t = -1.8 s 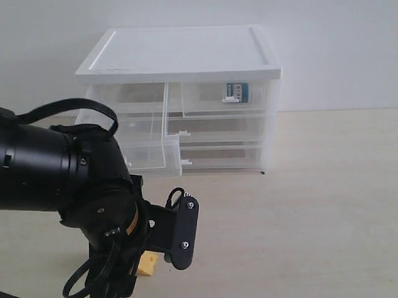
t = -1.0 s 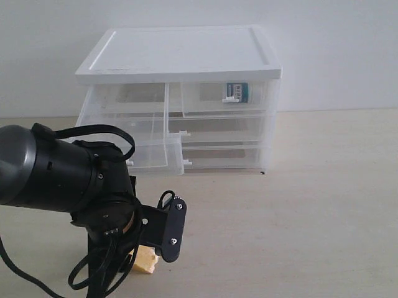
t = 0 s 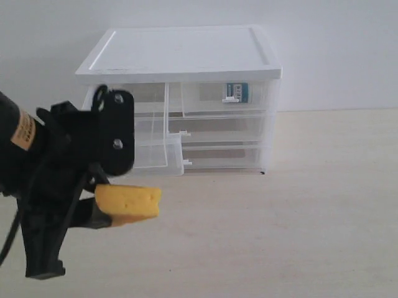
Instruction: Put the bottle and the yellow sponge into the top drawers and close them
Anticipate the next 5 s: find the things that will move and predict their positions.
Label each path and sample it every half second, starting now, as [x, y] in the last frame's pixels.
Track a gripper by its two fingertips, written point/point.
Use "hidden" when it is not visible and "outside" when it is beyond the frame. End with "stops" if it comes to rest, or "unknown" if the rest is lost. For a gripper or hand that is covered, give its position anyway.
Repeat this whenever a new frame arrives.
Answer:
yellow sponge wedge: [127, 204] [122, 139] [119, 87] [129, 99] [139, 118] [138, 129] [136, 129] [136, 129] [136, 129] [136, 122] [137, 108]
small clear plastic drawer: [124, 132] [124, 132] [124, 132] [124, 132] [124, 132] [123, 132] [123, 132] [123, 132] [123, 132] [124, 127] [128, 116]
robot's left gripper: [104, 195]/[103, 228] [85, 92]/[102, 119] [93, 88]/[109, 112] [103, 104]/[117, 125] [114, 112]/[129, 134] [100, 92]/[120, 116] [106, 106]/[108, 109] [86, 180]/[87, 183] [96, 181]/[96, 184] [99, 160]/[100, 163] [112, 115]/[113, 118]

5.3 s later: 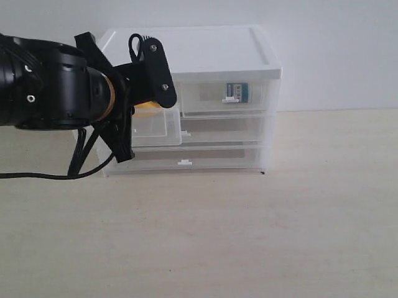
yellow sponge wedge: [141, 103] [141, 103] [143, 99] [144, 95] [145, 91] stops
small clear plastic drawer: [132, 113] [132, 113] [134, 107] [135, 102] [137, 98] stops
robot's left gripper: [124, 104]/[124, 106] [125, 104]/[126, 106] [121, 123]/[122, 126] [125, 105]/[125, 107] [123, 102]/[124, 104] [126, 107]/[128, 109] [56, 85]/[59, 86] outside outside stops

